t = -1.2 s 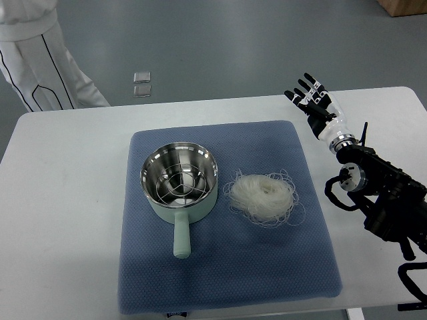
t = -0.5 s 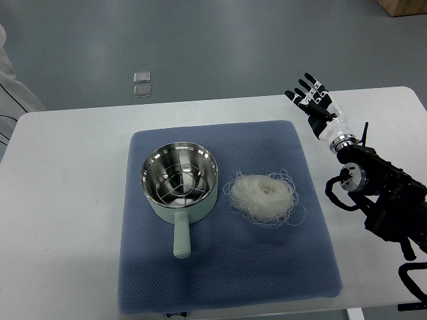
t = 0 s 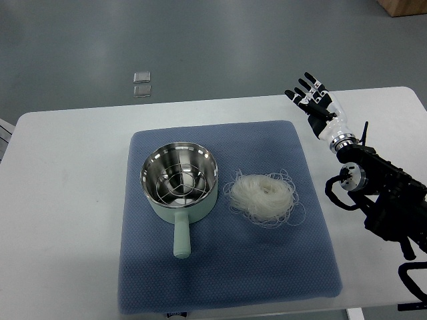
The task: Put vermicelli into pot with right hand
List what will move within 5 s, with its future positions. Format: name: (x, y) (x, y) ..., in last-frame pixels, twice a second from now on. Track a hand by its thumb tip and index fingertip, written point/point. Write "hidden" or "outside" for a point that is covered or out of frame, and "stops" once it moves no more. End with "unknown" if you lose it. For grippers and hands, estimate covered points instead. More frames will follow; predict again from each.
white vermicelli bundle: (262, 197) (262, 197) (262, 197) (262, 197) (262, 197) (262, 197) (262, 197) (262, 197) (262, 197) (261, 197) (263, 188)
right robot hand: (300, 104)/(286, 92) (302, 102)/(288, 89) (300, 101)/(290, 87) (290, 115)/(294, 91) (293, 166)/(268, 119) (297, 198)/(258, 158) (288, 210)/(250, 172) (285, 218)/(249, 181) (279, 216)/(246, 180) (274, 209)/(246, 185) (273, 194)/(251, 175)

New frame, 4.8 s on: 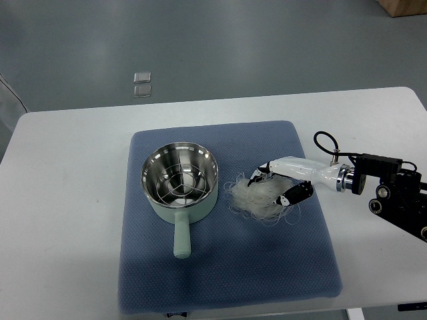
white vermicelli bundle: (262, 195) (264, 178) (266, 156) (258, 122) (212, 121) (194, 147) (191, 165) (191, 170) stops
right robot hand: (274, 202)/(248, 185) (271, 182)/(254, 163) (271, 158)/(258, 137) (264, 122)/(252, 99) (220, 120)/(206, 96) (201, 145)/(187, 121) (197, 163)/(182, 140) (198, 167)/(179, 139) (198, 150)/(178, 120) (216, 116)/(201, 84) (271, 90)/(255, 71)

